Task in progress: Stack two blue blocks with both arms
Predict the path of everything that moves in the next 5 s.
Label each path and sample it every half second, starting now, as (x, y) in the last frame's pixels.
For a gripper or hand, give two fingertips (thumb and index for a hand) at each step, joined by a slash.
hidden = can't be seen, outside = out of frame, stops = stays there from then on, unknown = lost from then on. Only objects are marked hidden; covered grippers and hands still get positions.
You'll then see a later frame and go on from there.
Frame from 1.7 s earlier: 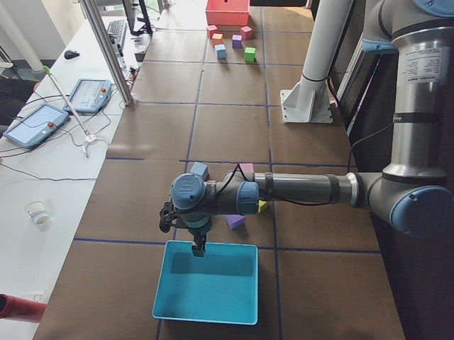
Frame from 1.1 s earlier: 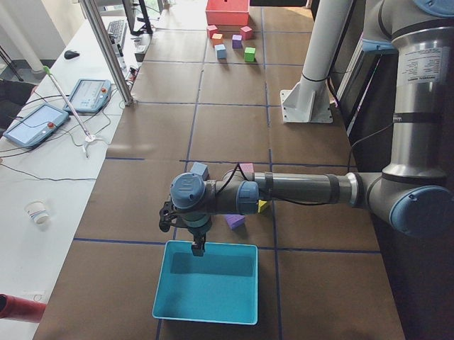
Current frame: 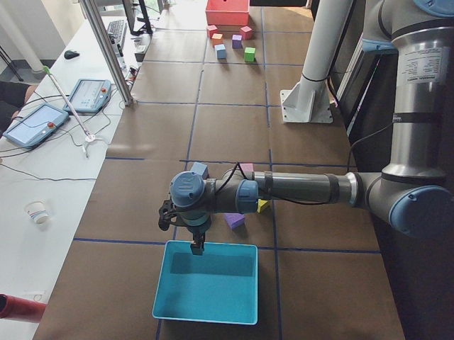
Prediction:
light blue block: (221, 52) (221, 52) (221, 52) (221, 52) (221, 52) (221, 52) (221, 52) (218, 51) (215, 57) (215, 74) (216, 88)
robot's right gripper: (224, 1)/outside outside (208, 8)/(207, 4) (211, 30)/(210, 25) (217, 42)/(215, 36) (221, 50)/(219, 44) (222, 55)/(220, 48) (221, 54)/(219, 50) (212, 55)/(211, 50) (214, 72)/(214, 67) (218, 94)/(218, 88)

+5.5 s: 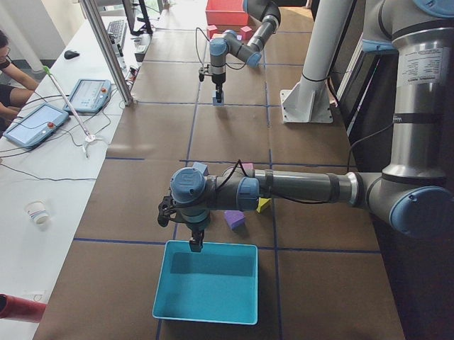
light blue block: (199, 172) (199, 172) (199, 172) (199, 172) (199, 172) (199, 172) (199, 172) (199, 172) (199, 172) (199, 171) (200, 153)
hand on the left: (21, 110)/(18, 115) (21, 110)/(18, 115) (21, 110)/(18, 115) (21, 110)/(18, 115) (21, 110)/(18, 115) (22, 101)/(22, 107) (24, 90)/(27, 96) (27, 82)/(32, 87) (30, 81)/(36, 86) (34, 79)/(40, 84) (36, 77)/(42, 81)
robot's left gripper: (201, 246)/(205, 221) (200, 245)/(205, 220) (200, 245)/(205, 219) (195, 240)/(201, 215) (182, 202)/(194, 182) (182, 166)/(193, 149) (191, 168)/(200, 153) (194, 177)/(202, 163) (200, 177)/(208, 163) (199, 177)/(206, 163) (200, 173)/(204, 165)
robot's right gripper: (219, 103)/(220, 96) (220, 104)/(221, 96) (217, 99)/(218, 89) (214, 71)/(216, 62) (209, 45)/(211, 38) (204, 25)/(205, 18) (205, 12)/(204, 6) (207, 6)/outside (208, 5)/outside (209, 0)/outside outside

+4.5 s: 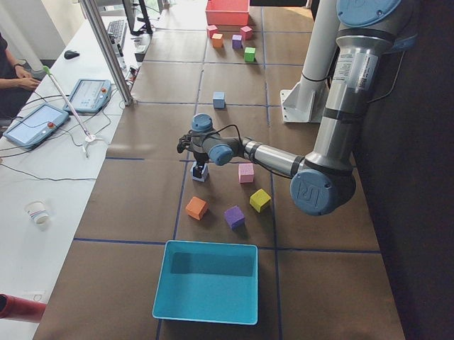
light blue block: (199, 172) (200, 154) (201, 136) (206, 104) (210, 91) (212, 91) (215, 91) stops
hand on the left: (34, 79)/(40, 84) (36, 77)/(42, 81) (38, 74)/(44, 79) (38, 76)/(43, 79) (38, 76)/(43, 79) (40, 74)/(44, 77) (41, 73)/(45, 76) (41, 75)/(43, 78) (40, 80)/(40, 84) stops
hand on the right: (25, 74)/(31, 76) (24, 72)/(30, 75) (24, 70)/(29, 73) (24, 70)/(30, 74) (28, 70)/(33, 74) (32, 70)/(37, 73) (36, 69)/(41, 72) (39, 70)/(43, 73) stops
robot's left gripper: (200, 177)/(207, 163) (200, 173)/(204, 165) (202, 149)/(205, 141) (206, 107)/(208, 99) (213, 90)/(213, 83) (216, 92)/(217, 85) (217, 94)/(218, 88) (218, 94)/(219, 88) (219, 96)/(220, 85) (218, 90)/(219, 79) (216, 87)/(218, 75)
robot's right gripper: (209, 1)/outside outside outside outside outside stops

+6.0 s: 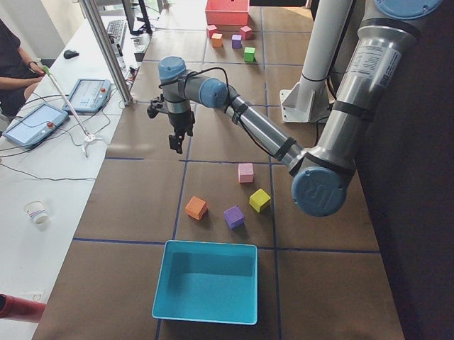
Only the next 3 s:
hand on the left: (40, 78)/(41, 81) (41, 72)/(45, 75) (43, 67)/(50, 69) (44, 64)/(51, 67) (43, 65)/(49, 69) (42, 66)/(48, 70) (41, 67)/(47, 72)
hand on the right: (39, 69)/(45, 73) (42, 66)/(49, 68) (45, 62)/(53, 64) stops
robot's left gripper: (181, 155)/(190, 139) (186, 214)/(196, 191) (191, 254)/(198, 228) (194, 259)/(199, 232) stops

